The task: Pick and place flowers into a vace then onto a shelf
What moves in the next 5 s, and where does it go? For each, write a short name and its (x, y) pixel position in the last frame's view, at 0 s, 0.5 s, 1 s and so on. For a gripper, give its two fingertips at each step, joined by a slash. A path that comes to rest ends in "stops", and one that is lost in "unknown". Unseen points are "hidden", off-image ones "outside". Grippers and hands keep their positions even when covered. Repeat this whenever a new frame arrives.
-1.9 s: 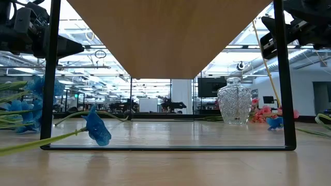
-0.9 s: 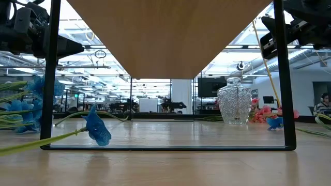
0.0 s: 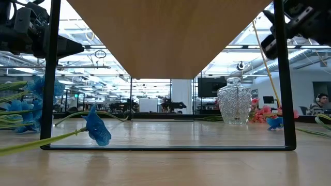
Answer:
red flower bunch: hidden hidden hidden hidden hidden hidden (327, 162) (323, 156) (322, 141) (320, 110) (317, 75)
robot's left gripper: (84, 49)/(83, 48) (84, 49)/(83, 48) (83, 50)/(83, 48) (83, 50)/(83, 48) (84, 49)/(83, 48) (84, 49)/(83, 48) (84, 48)/(83, 46) (84, 39)/(83, 36) stops
robot's right gripper: (266, 4)/(253, 19) outside outside outside outside outside outside outside outside outside outside

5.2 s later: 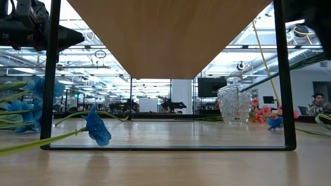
red flower bunch: (315, 60) (301, 57) (287, 51) (274, 42) (260, 36) (247, 30) (242, 28) (246, 25) (248, 26) (247, 25) (249, 30)
robot's left gripper: (84, 39)/(83, 37) (84, 39)/(83, 37) (84, 39)/(83, 37) (84, 39)/(83, 37) (84, 39)/(83, 37) (84, 39)/(83, 37) (84, 39)/(83, 37) (81, 43)/(81, 41) (72, 51)/(74, 48) stops
robot's right gripper: (318, 67)/(318, 67) (279, 70)/(279, 70) (256, 68)/(256, 68) (237, 59)/(237, 59) (228, 45)/(228, 45) (227, 40)/(227, 40) (228, 42)/(228, 42) (235, 36)/(235, 36) (237, 37)/(237, 37) (237, 33)/(237, 33) (239, 36)/(239, 36)

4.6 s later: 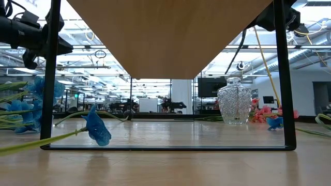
red flower bunch: (247, 24) (249, 32) (246, 43) (241, 50) (236, 54) (234, 62) (237, 68) stops
robot's right gripper: (237, 32)/(237, 32) (240, 39)/(240, 39) (240, 45)/(239, 45) (233, 51)/(231, 51) (228, 57)/(226, 56) (228, 68)/(221, 65) (229, 69)/(219, 65) (227, 67)/(215, 61) (224, 59)/(213, 49) (226, 42)/(219, 30) (243, 38)/(240, 27)

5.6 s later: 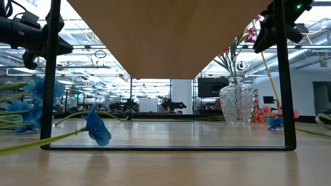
robot's right gripper: (248, 56)/(247, 53) (247, 77)/(246, 75) (244, 80)/(245, 80) (237, 76)/(241, 77) (228, 84)/(232, 87) (224, 96)/(225, 98) (229, 105)/(228, 106) (237, 110)/(235, 111) (239, 121)/(236, 120) (240, 128)/(238, 128) (236, 124)/(236, 124)

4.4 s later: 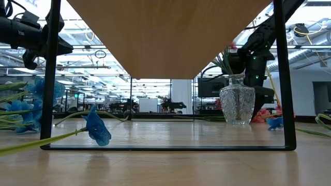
red flower bunch: (230, 69) (231, 68) (233, 68) (235, 66) (238, 66) (238, 65) (240, 64) stops
pink flower bunch: (246, 115) (247, 114) (246, 112) (241, 92) (239, 70) (237, 53) (236, 30) (238, 15) hidden hidden hidden
robot's right gripper: (240, 127)/(237, 126) (237, 125)/(237, 125) (235, 115)/(235, 115) (232, 90)/(232, 90) (232, 64)/(232, 64) (229, 48)/(229, 48) (228, 29)/(228, 29) (227, 17)/(227, 17) (224, 8)/(224, 8) (222, 3)/(222, 3) outside

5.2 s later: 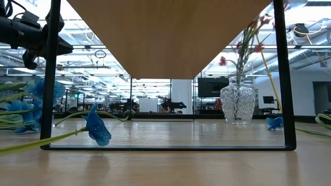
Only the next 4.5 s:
pink flower bunch: hidden hidden hidden hidden hidden hidden hidden (246, 14) (243, 23) (244, 25)
robot's right gripper: outside outside outside (197, 1)/(197, 1) (205, 1)/(205, 1) outside outside (231, 4)/(231, 4) (233, 3)/(233, 3) (236, 1)/(236, 1)

